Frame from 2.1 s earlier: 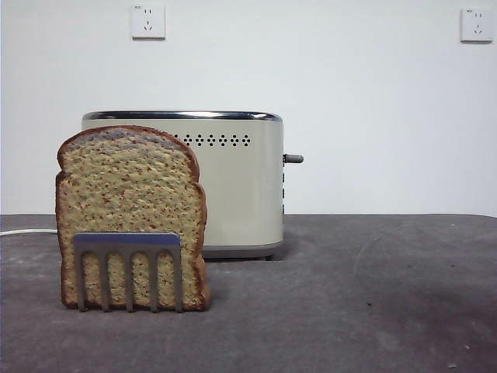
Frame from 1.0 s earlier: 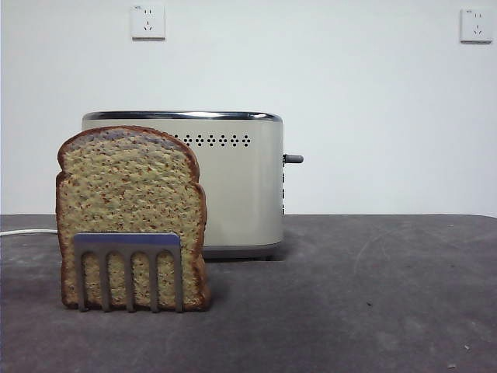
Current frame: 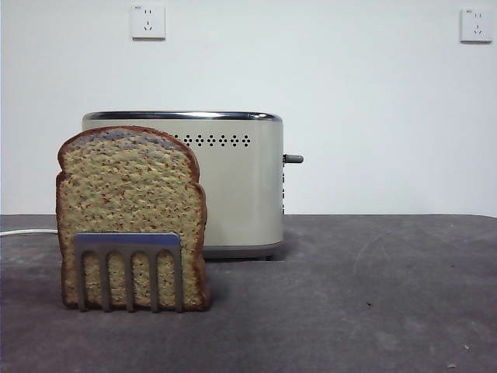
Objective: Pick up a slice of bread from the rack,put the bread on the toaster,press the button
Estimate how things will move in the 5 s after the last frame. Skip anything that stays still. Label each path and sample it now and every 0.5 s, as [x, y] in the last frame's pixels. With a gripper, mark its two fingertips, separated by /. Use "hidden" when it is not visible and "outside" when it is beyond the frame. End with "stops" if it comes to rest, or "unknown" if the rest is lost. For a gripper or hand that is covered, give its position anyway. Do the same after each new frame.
slice of brown bread: [132, 219] [132, 219] [132, 219] [132, 219] [139, 167] [156, 39] [168, 33] [183, 90] [179, 127] stops
left gripper: outside outside [72, 48]/[111, 66] [120, 142]/[144, 151] [137, 161]/[145, 160] outside outside [184, 57]/[187, 55] [182, 88]/[185, 86] outside outside
right gripper: outside outside outside outside outside outside outside outside outside [321, 65]/[322, 63] [313, 89]/[315, 87]

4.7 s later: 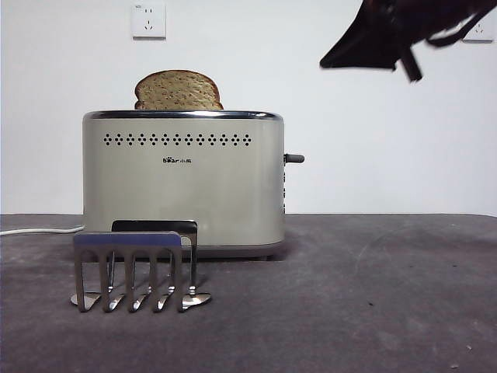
slice of brown bread: [179, 127] [179, 127] [179, 131] [179, 157] [178, 141] [176, 127] stops
gray toaster lever: [294, 159] [294, 159] [294, 163] [294, 187] [294, 171] [294, 159] stops
right gripper: [321, 65]/[322, 63] [306, 111]/[308, 108] [292, 156]/[293, 153] [291, 180]/[293, 178] [295, 162]/[297, 160] [303, 85]/[305, 82] outside outside outside outside outside

